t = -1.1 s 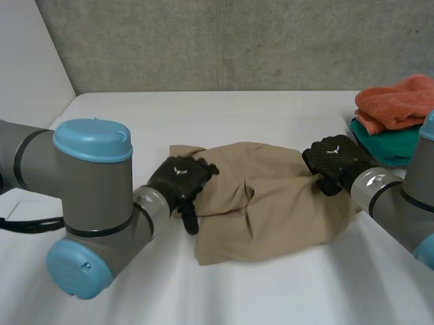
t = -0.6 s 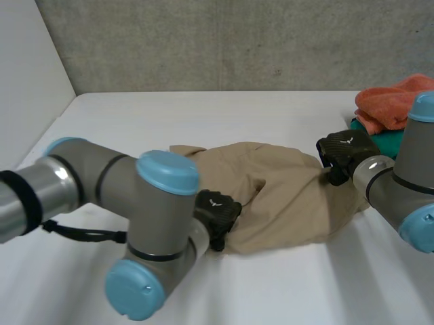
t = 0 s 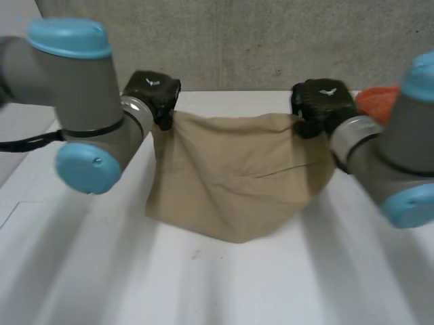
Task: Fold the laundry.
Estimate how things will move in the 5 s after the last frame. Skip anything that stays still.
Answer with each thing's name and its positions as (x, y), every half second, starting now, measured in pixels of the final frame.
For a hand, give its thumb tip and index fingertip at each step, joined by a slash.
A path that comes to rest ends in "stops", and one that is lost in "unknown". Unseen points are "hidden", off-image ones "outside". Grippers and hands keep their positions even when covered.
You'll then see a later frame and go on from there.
khaki shorts: (237, 169) (230, 187) (232, 140) (234, 94) (242, 139) (263, 152) (266, 135) (253, 103) (240, 70) (227, 37) (226, 117)
left black-gloved robot hand: (165, 127)/(174, 112) (167, 159)/(181, 108) (163, 122)/(178, 95) (140, 61)/(147, 52) (140, 124)/(149, 108) (136, 80)/(146, 58) (193, 169)/(202, 112) outside outside outside outside
right black-gloved robot hand: (299, 131)/(296, 115) (299, 172)/(280, 118) (328, 133)/(309, 101) (322, 83)/(315, 69) (313, 141)/(302, 127) (321, 85)/(310, 69) (290, 80)/(283, 65) outside outside outside outside

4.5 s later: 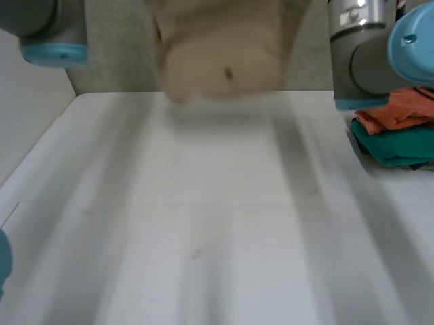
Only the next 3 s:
khaki shorts: (227, 37) (226, 117) (225, 198) (222, 203) (221, 204) (217, 203) (212, 202)
left black-gloved robot hand: outside outside (122, 256)/(142, 234) (148, 179)/(164, 152) (163, 178)/(176, 158) (141, 184)/(158, 150) (119, 190)/(139, 142)
right black-gloved robot hand: outside outside (319, 251)/(300, 236) (317, 253)/(300, 235) (316, 251)/(300, 232) (314, 244)/(296, 223) (313, 238)/(292, 214)

